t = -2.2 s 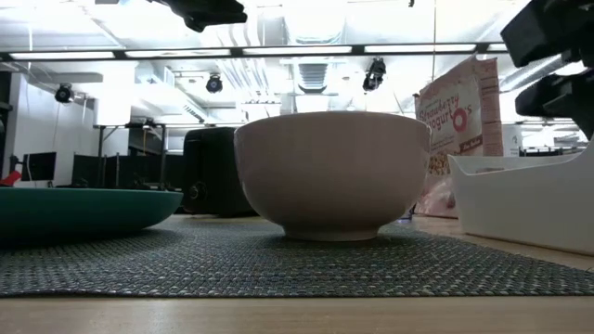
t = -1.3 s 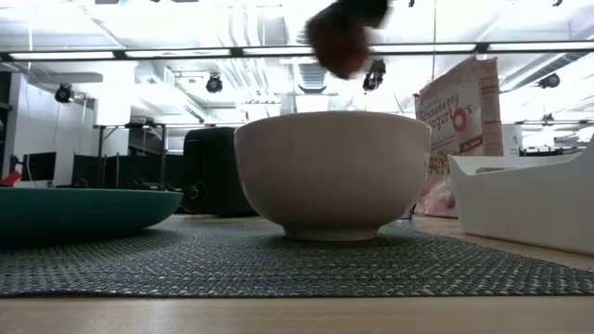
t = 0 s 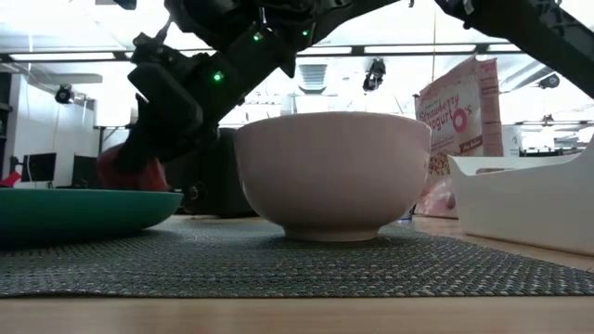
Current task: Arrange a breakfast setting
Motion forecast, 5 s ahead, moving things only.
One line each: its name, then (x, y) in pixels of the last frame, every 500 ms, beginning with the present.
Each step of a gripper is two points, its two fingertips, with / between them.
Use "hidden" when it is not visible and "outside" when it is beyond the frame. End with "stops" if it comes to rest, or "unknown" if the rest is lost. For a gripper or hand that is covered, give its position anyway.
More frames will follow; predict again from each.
red plastic-wrapped apple: (132, 176) (130, 188) (133, 190) (136, 191) stops
robot's left gripper: outside outside outside outside (218, 4)/outside (223, 12)/(224, 6) (213, 23)/(216, 23) (209, 35)/(212, 37) stops
robot's right gripper: (108, 118)/(127, 124) (118, 101)/(140, 108) (172, 76)/(185, 86) (240, 37)/(254, 53) (298, 38)/(315, 55) (329, 83)/(340, 85) (324, 132)/(328, 128) (323, 137)/(326, 132) (328, 143)/(332, 136) (325, 140)/(327, 137) (326, 136)/(327, 135)

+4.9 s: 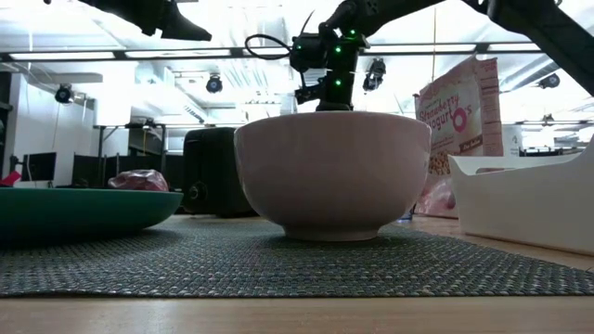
spoon with purple handle: hidden hidden (323, 103) (256, 109) (226, 151) (215, 179) (199, 199) (184, 220) (181, 224) stops
robot's left gripper: (209, 36)/(211, 37) (209, 36)/(211, 37) (209, 37)/(212, 36) (203, 47)/(206, 43) (192, 37)/(193, 32) (193, 37)/(194, 32) (193, 37)/(194, 32) (193, 40)/(192, 34) (172, 47)/(166, 37) (162, 40)/(155, 31) (164, 55)/(157, 46)
robot's right gripper: (327, 138)/(327, 137) (330, 114)/(330, 113) (334, 58)/(334, 58) (269, 16)/(270, 17) (228, 79)/(229, 80) (226, 83)/(228, 84) (222, 82)/(229, 87) (225, 85)/(230, 89) (252, 84)/(254, 86) (308, 43)/(310, 48) (375, 24)/(374, 31)

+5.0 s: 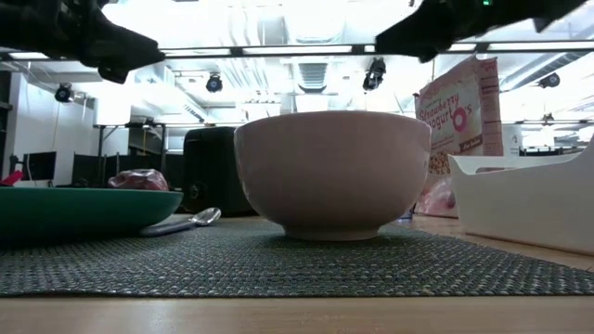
robot's left gripper: (164, 55)/(157, 46) (166, 55)/(159, 47) (166, 58)/(161, 49) (167, 58)/(161, 49) (167, 62)/(161, 54) (167, 63)/(161, 54) (169, 81)/(164, 72) (169, 96)/(164, 87) stops
robot's right gripper: (375, 24)/(374, 31) (415, 23)/(413, 30) (437, 33)/(436, 38) (457, 26)/(456, 31) (472, 9)/(468, 15) outside (482, 26)/(477, 30) (472, 69)/(468, 73) (464, 84)/(462, 87) stops

